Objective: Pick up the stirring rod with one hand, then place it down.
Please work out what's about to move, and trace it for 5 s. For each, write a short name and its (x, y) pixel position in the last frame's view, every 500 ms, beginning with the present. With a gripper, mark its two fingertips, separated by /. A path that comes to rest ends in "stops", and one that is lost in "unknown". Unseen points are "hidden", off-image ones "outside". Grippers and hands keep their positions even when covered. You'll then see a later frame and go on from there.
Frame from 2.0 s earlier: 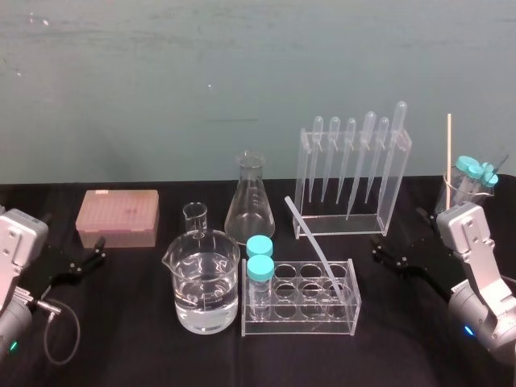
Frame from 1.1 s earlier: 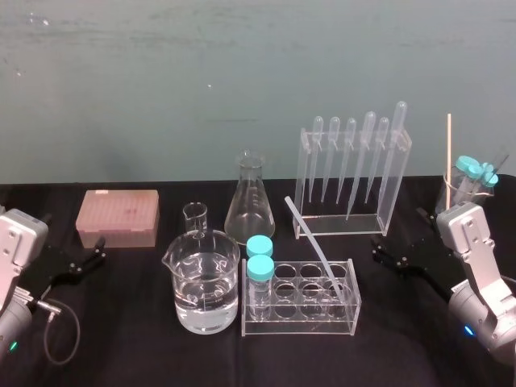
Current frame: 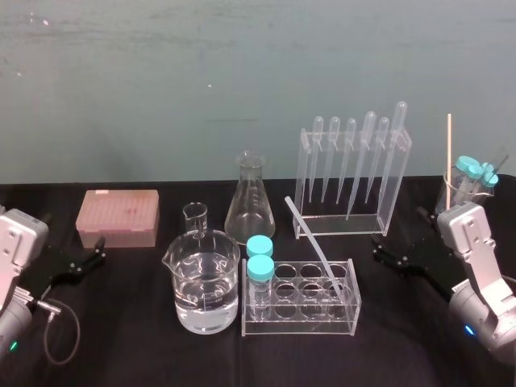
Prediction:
translucent white stirring rod: (317, 253) (317, 253) (317, 253) (317, 253) (317, 253) (317, 253) (317, 253) (318, 251) (318, 249) (321, 232) (336, 187)
robot's right gripper: (375, 236)/(418, 213) (373, 183)/(423, 154) (297, 193)/(343, 150) (277, 217)/(313, 185) (271, 233)/(304, 202) (272, 233)/(303, 203) (280, 225)/(295, 210) (289, 220)/(292, 217) (289, 220)/(292, 217) (297, 191)/(300, 188) (323, 134)/(326, 132)

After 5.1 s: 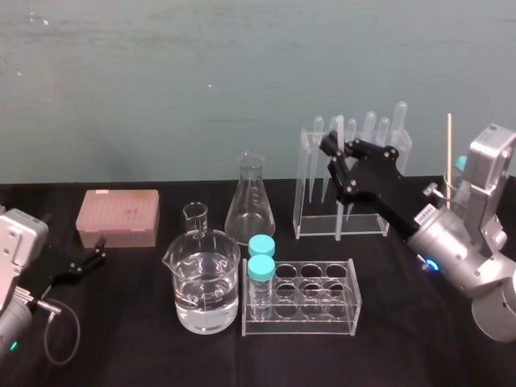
translucent white stirring rod: (339, 178) (345, 183) (352, 188) (356, 192) stops
robot's right gripper: (325, 140)/(329, 138) (343, 154)/(347, 151) stops

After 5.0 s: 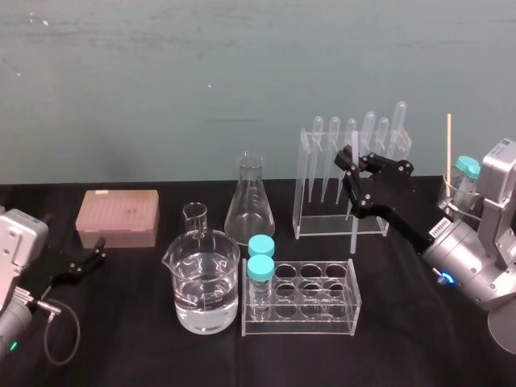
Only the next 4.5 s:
translucent white stirring rod: (355, 193) (342, 209) (329, 226) (325, 236) (324, 245) (318, 251) stops
robot's right gripper: (340, 154)/(344, 152) (324, 168)/(327, 165) (309, 188)/(312, 185) (301, 210)/(303, 208) (301, 212)/(304, 209) (294, 214)/(306, 203) (286, 221)/(312, 195) (300, 184)/(337, 153) (359, 186)/(401, 164) (361, 230)/(401, 208)

